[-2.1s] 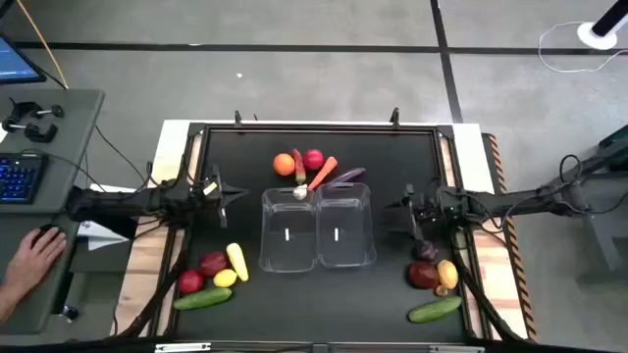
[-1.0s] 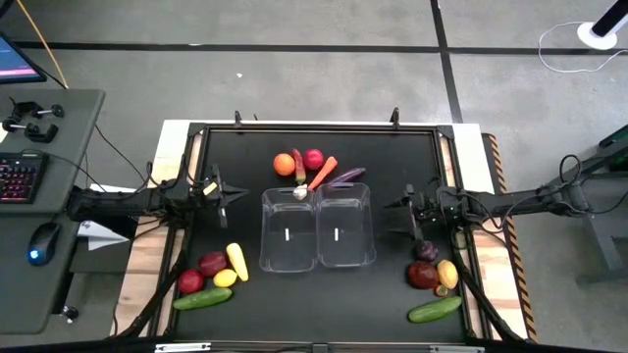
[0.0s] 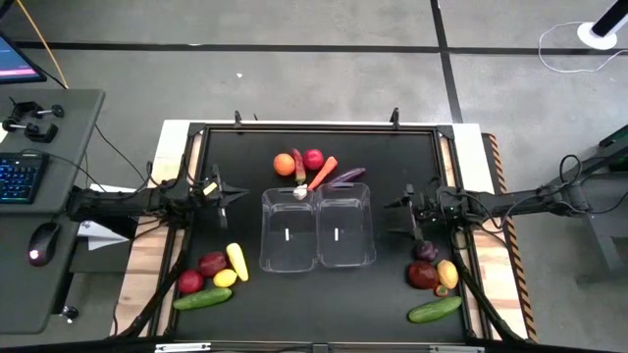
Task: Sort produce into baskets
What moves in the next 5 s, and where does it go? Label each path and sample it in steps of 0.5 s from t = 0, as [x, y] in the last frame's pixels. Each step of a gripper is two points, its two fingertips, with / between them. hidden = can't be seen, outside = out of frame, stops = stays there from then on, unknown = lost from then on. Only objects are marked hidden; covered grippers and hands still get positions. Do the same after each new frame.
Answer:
left gripper: [249, 192]/[249, 190] [242, 188]/[242, 185] [238, 182]/[239, 178] [248, 165]/[250, 161] [258, 149]/[261, 143] [265, 148]/[271, 141] [270, 158]/[280, 150] [276, 168]/[289, 158] [275, 170]/[292, 158] [279, 167]/[293, 157] [273, 174]/[297, 154]

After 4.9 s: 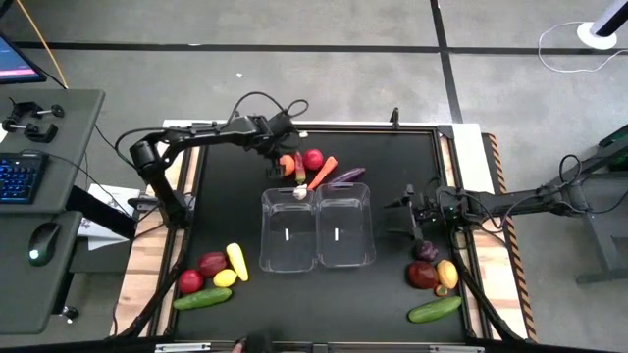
orange: [284, 164] [284, 164] [284, 164] [284, 157] [286, 141] [287, 176] [288, 205] [287, 214] [289, 248] [282, 256] [280, 259]
left gripper: [273, 174]/[296, 153] [272, 176]/[297, 157] [274, 175]/[297, 158] [277, 168]/[293, 152] [280, 152]/[294, 134] [283, 186]/[295, 168] [285, 214]/[296, 197] [283, 223]/[296, 206] [279, 228]/[301, 203] [280, 200]/[298, 180] [274, 174]/[291, 160]
right gripper: [384, 208]/[384, 206] [384, 208]/[384, 206] [384, 208]/[384, 206] [384, 208]/[384, 206] [384, 208]/[384, 206] [384, 208]/[384, 206] [384, 208]/[384, 206] [384, 208]/[384, 206] [384, 208]/[384, 206] [386, 197]/[387, 193] [398, 171]/[397, 160]

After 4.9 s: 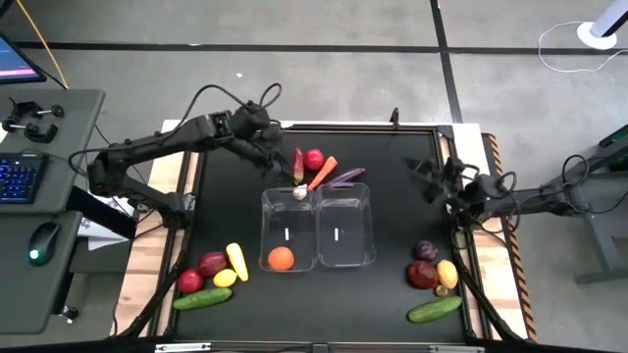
purple eggplant: [344, 178] [344, 178] [344, 178] [344, 178] [344, 178] [344, 179] [344, 180] [344, 180] [347, 164] [338, 157] [326, 182]
left gripper: [276, 179]/[293, 164] [269, 153]/[280, 144] [257, 138]/[249, 120] [257, 138]/[249, 120] [257, 137]/[248, 120] [257, 137]/[248, 120] [257, 137]/[248, 120] [257, 137]/[248, 120] [258, 134]/[249, 115] [258, 136]/[249, 115] [255, 150]/[247, 128]
right gripper: [405, 171]/[403, 158] [367, 172]/[370, 167] [359, 158]/[363, 152] [363, 168]/[357, 157] [364, 178]/[351, 162] [361, 184]/[346, 166] [358, 184]/[346, 169] [354, 184]/[346, 172] [355, 170]/[348, 157] [344, 165]/[341, 152] [332, 191]/[332, 178]

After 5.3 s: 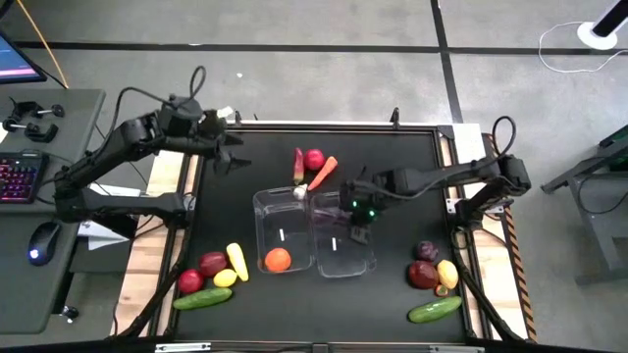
purple eggplant: [335, 215] [339, 232] [339, 228] stops
dark red apple: [213, 264] [213, 264] [213, 264] [213, 264] [213, 264] [214, 266] [230, 251] [257, 224] [275, 213] [289, 222] [295, 225]
yellow lemon: [225, 278] [225, 278] [225, 278] [225, 278] [225, 278] [251, 291] [272, 301] [278, 303] stops
left gripper: [251, 163]/[244, 141] [267, 204]/[261, 198] [245, 225]/[249, 210] [215, 262]/[232, 248] [205, 280]/[230, 263] [210, 282]/[231, 265] [228, 265]/[243, 247] [255, 235]/[267, 217] [277, 224]/[282, 204] [276, 227]/[283, 197] [224, 273]/[246, 247]
right gripper: [339, 223]/[339, 209] [342, 239]/[342, 226] [339, 234]/[346, 224] [336, 234]/[345, 213] [336, 233]/[344, 211] [334, 232]/[343, 210] stops

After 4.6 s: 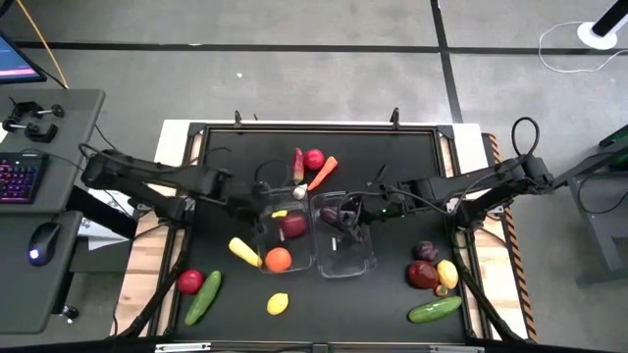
yellow corn cob: [245, 252] [245, 252] [245, 252] [245, 252] [245, 253] [241, 257] [243, 251] [295, 241] [344, 222] [345, 211] [343, 237]
left gripper: [276, 228]/[284, 196] [211, 284]/[237, 260] [226, 277]/[255, 248] [230, 272]/[254, 245] [230, 268]/[252, 245] [231, 266]/[246, 249] [235, 258]/[244, 244] [286, 248]/[291, 234] [339, 229]/[335, 217] [341, 219]/[335, 208] [339, 226]/[333, 202]
right gripper: [333, 230]/[341, 210] [331, 229]/[339, 209] [331, 229]/[339, 209] [330, 228]/[339, 208] [330, 227]/[339, 208] [330, 227]/[339, 208] [339, 215]/[346, 196] [347, 193]/[355, 177] [349, 183]/[359, 170] stops

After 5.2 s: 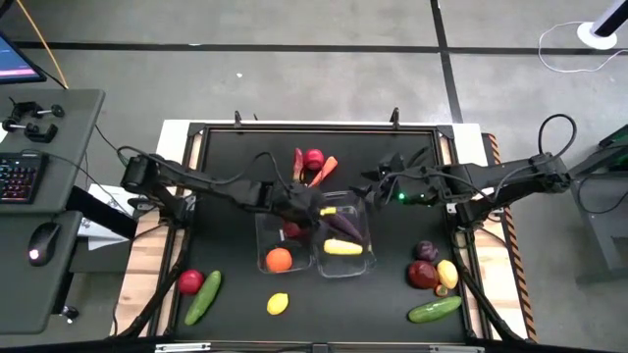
yellow corn cob: [342, 247] [339, 265] stops
dark red pomegranate: [423, 275] [423, 275] [423, 275] [423, 275] [423, 275] [423, 274] [422, 273] [419, 273] [415, 273] [411, 273] [410, 274]
left gripper: [339, 228]/[333, 199] [293, 190]/[289, 176] [277, 182]/[269, 165] [277, 182]/[270, 165] [278, 182]/[270, 166] [278, 183]/[270, 166] [278, 183]/[271, 167] [273, 182]/[267, 166] [265, 180]/[260, 165] [256, 178]/[253, 163] [261, 184]/[258, 170]
right gripper: [349, 188]/[359, 174] [401, 273]/[397, 251] [419, 291]/[406, 270] [420, 290]/[406, 267] [423, 291]/[406, 267] [424, 291]/[406, 267] [424, 290]/[405, 266] [422, 289]/[403, 264] [418, 289]/[401, 262] [414, 289]/[398, 260] [412, 288]/[398, 259]

